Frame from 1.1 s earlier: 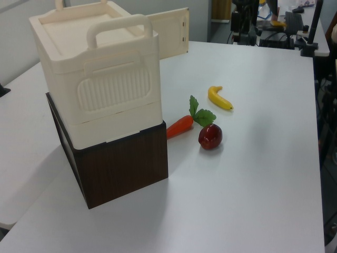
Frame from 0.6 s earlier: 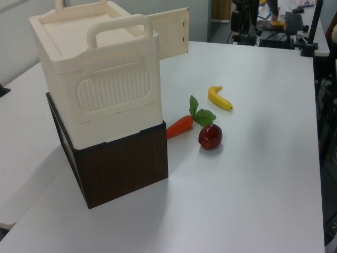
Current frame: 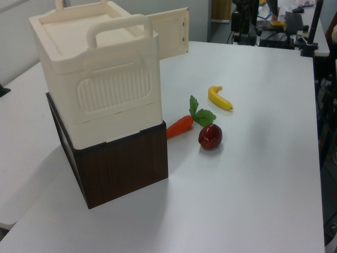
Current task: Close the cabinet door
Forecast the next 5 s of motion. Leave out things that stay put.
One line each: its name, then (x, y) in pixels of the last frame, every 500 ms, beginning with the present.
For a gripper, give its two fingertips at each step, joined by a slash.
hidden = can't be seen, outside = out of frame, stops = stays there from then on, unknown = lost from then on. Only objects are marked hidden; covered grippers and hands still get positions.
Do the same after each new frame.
cream cabinet door: (156, 37) (156, 37) (156, 37) (156, 37) (156, 37) (156, 37) (158, 39) (161, 44) (150, 55) hidden (140, 59)
gripper: (246, 33)/(238, 42) (242, 40)/(241, 42) (234, 34)/(234, 34) (205, 6)/(205, 6) outside (172, 15)/(171, 15) (165, 19)/(165, 19) (165, 26)/(164, 26) (165, 33)/(165, 33) (165, 36)/(165, 36) (160, 46)/(160, 46)

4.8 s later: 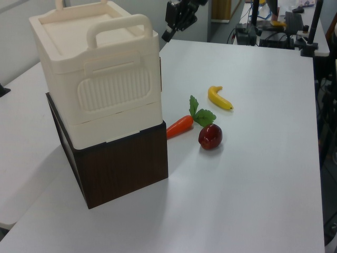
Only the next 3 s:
gripper: (164, 40)/(164, 40) (155, 47)/(155, 47) (149, 47)/(149, 47) (147, 46)/(147, 45) (166, 44)/(166, 44) (207, 46)/(207, 46) (233, 47)/(233, 47)

